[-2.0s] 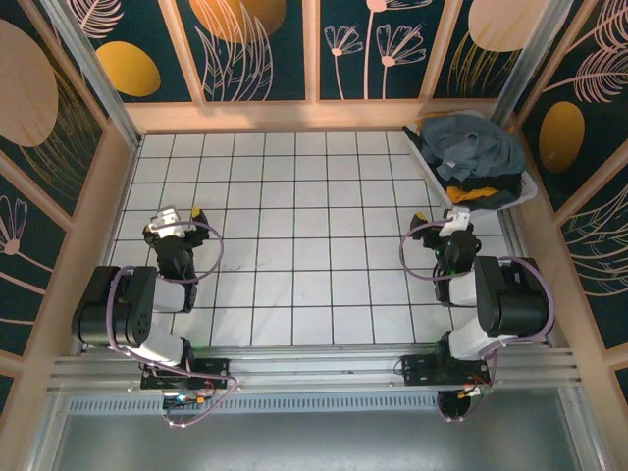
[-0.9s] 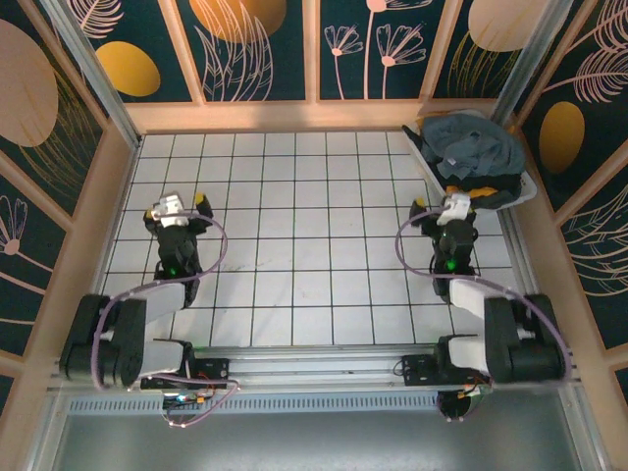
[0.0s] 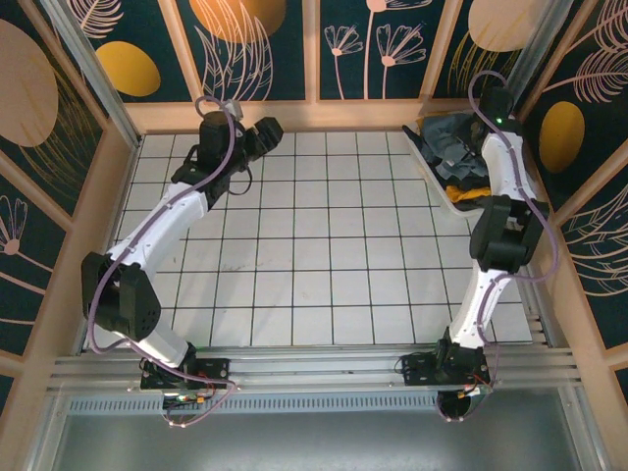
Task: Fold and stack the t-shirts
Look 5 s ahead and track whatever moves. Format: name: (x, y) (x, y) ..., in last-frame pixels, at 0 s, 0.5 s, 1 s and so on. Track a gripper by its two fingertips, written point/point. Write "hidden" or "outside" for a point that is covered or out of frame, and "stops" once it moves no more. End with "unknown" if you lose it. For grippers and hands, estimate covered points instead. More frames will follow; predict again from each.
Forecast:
grey-blue t-shirt: (469, 148) (464, 139) (404, 112) (309, 214) (304, 216) (299, 217) (299, 216) (297, 206) (291, 184) (286, 161) (293, 168)
robot's left gripper: (255, 139)/(275, 126) (255, 148)/(272, 136) (235, 149)/(254, 134) (178, 153)/(199, 133) (262, 248)/(277, 241) (266, 261)/(280, 255) (268, 247)/(281, 241) (266, 223)/(266, 223) (225, 139)/(225, 139) (168, 107)/(168, 107) (149, 63)/(150, 63)
robot's right gripper: (464, 137)/(482, 153) (484, 105)/(485, 106) (393, 55)/(395, 56) (258, 185)/(277, 184) (362, 199)/(379, 205) (372, 243)/(390, 248) (377, 249)/(395, 255) (382, 231)/(382, 231) (403, 124)/(404, 124) (443, 97)/(443, 97) (466, 67)/(466, 67)

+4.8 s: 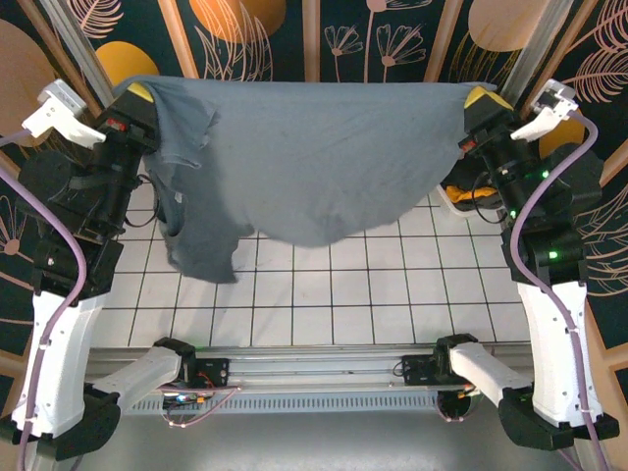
grey-blue t-shirt: (287, 162) (301, 178) (285, 204) (273, 225) (291, 222) (317, 220) (317, 220) (317, 220) (317, 220) (312, 221) (311, 222)
robot's left gripper: (137, 85)/(137, 84) (186, 72)/(188, 70) (192, 164)/(209, 149) (191, 221)/(206, 208) (192, 221)/(208, 208) (193, 253)/(208, 241) (213, 263)/(224, 253) (213, 264)/(224, 255) (218, 264)/(223, 260) (207, 258)/(208, 258) (208, 259)/(208, 258)
robot's right gripper: (476, 90)/(476, 90) (421, 73)/(423, 74) (385, 157)/(398, 164) (330, 257)/(339, 258) (379, 226)/(387, 230) (380, 210)/(393, 214) (414, 249)/(426, 255) (422, 252)/(435, 260) (424, 252)/(436, 260) (424, 255)/(440, 266) (410, 268)/(427, 278)

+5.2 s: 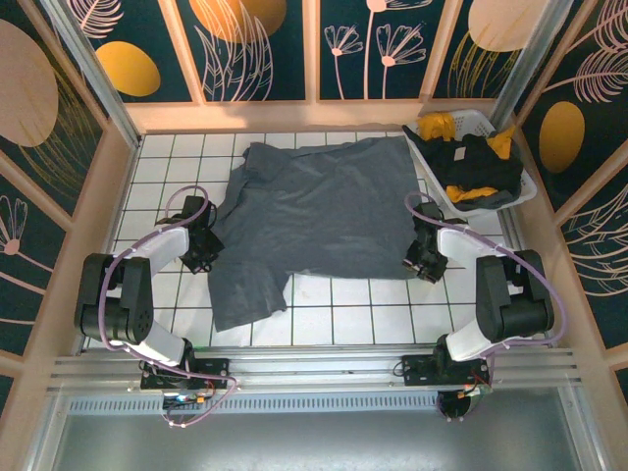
grey-blue t-shirt: (311, 222) (305, 202) (295, 120) (280, 141) (285, 135) (275, 115) (275, 185) (274, 205) stops
robot's left gripper: (209, 259)/(209, 258) (212, 219)/(212, 219) (152, 104)/(152, 103) (90, 44)/(90, 44) (133, 53)/(133, 52) (125, 119)/(126, 119) (180, 255)/(190, 240) (198, 303)/(210, 291) (208, 326)/(221, 312) (217, 313)/(217, 312) (220, 290)/(220, 289)
robot's right gripper: (413, 268)/(426, 276) (410, 211)/(411, 211) (436, 74)/(436, 74) (463, 41)/(463, 41) (415, 42)/(416, 42) (437, 129)/(437, 129) (403, 227)/(420, 238) (385, 235)/(402, 242) (375, 219)/(392, 225) (398, 224)/(413, 232) (391, 228)/(403, 234)

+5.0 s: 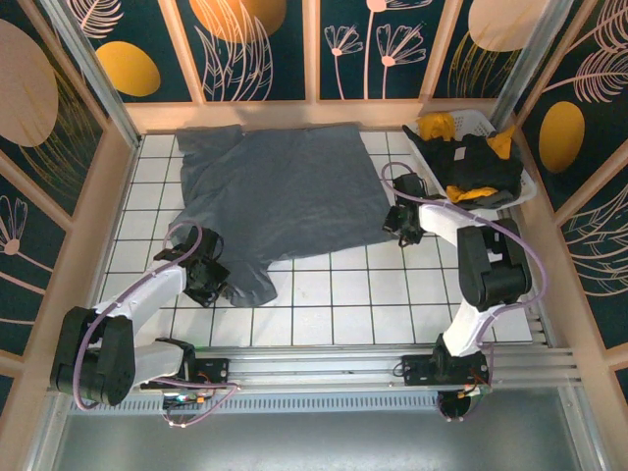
grey-blue t-shirt: (275, 202) (276, 203) (292, 221) (298, 225) (299, 209) (299, 203) stops
robot's left gripper: (220, 290)/(220, 289) (220, 288)/(220, 287) (213, 308)/(214, 308) (205, 290)/(205, 289) (211, 228)/(211, 228) (201, 208)/(201, 208) (199, 205)/(199, 204) (206, 192)/(206, 192) (212, 187)/(212, 186) (188, 212)/(204, 202) (182, 259)/(193, 249)
robot's right gripper: (391, 228)/(403, 234) (402, 235)/(402, 235) (415, 275)/(416, 275) (415, 278)/(415, 278) (417, 249)/(417, 249) (415, 228)/(415, 228) (411, 222)/(412, 223) (409, 221)/(409, 221) (406, 216)/(406, 216) (403, 207)/(420, 217) (400, 242)/(416, 250)

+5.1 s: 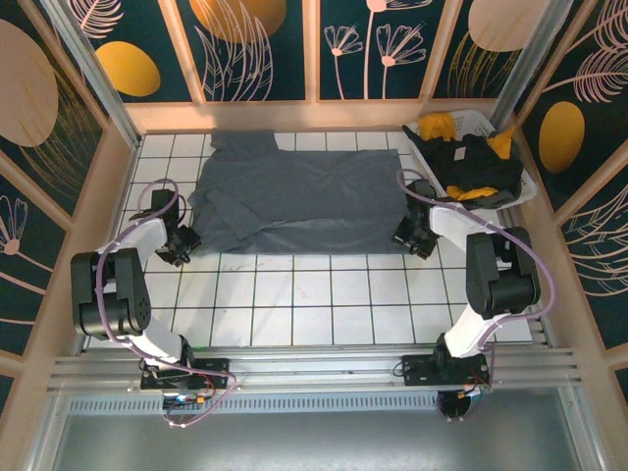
grey-blue t-shirt: (299, 199) (299, 200) (297, 213) (297, 225) stops
robot's left gripper: (183, 258)/(192, 248) (183, 246)/(183, 245) (179, 264)/(179, 264) (173, 277)/(180, 271) (207, 254)/(218, 241) (241, 270)/(249, 259) (239, 275)/(246, 265) (246, 258)/(246, 258) (264, 230)/(264, 229) (276, 223)/(277, 223) (271, 224)/(287, 218)
robot's right gripper: (400, 243)/(416, 252) (410, 245)/(411, 245) (417, 267)/(417, 267) (417, 281)/(422, 284) (359, 244)/(374, 251) (332, 236)/(346, 242) (333, 235)/(346, 242) (333, 236)/(345, 242) (334, 235)/(346, 241) (337, 237)/(348, 243) (340, 238)/(350, 244)

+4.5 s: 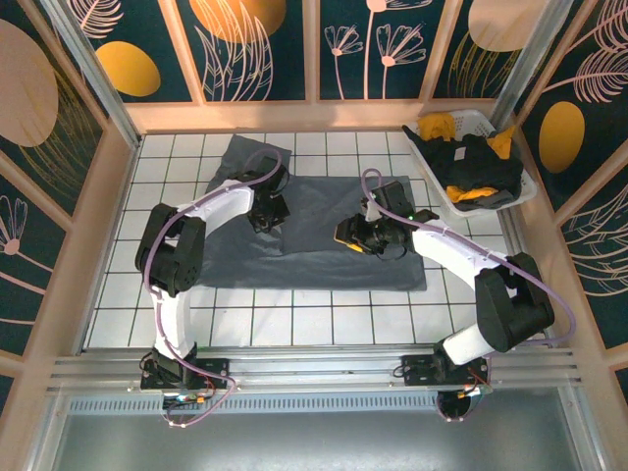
grey-blue t-shirt: (297, 225) (295, 227) (292, 229) (287, 235) (273, 255) (271, 258) stops
robot's left gripper: (277, 223)/(277, 223) (271, 224)/(287, 218) (220, 235)/(227, 229) (201, 262)/(206, 256) (183, 282)/(189, 275) (189, 182)/(194, 176) (197, 162)/(206, 156) (202, 168)/(213, 162) (208, 168)/(208, 168) (208, 157)/(208, 157) (211, 159)/(211, 158)
robot's right gripper: (337, 237)/(348, 243) (340, 238)/(351, 244) (385, 255)/(393, 261) (377, 272)/(385, 276) (370, 293)/(381, 297) (362, 208)/(375, 214) (358, 194)/(371, 199) (365, 203)/(378, 208) (379, 198)/(393, 205) (380, 192)/(391, 196) (381, 196)/(387, 199)

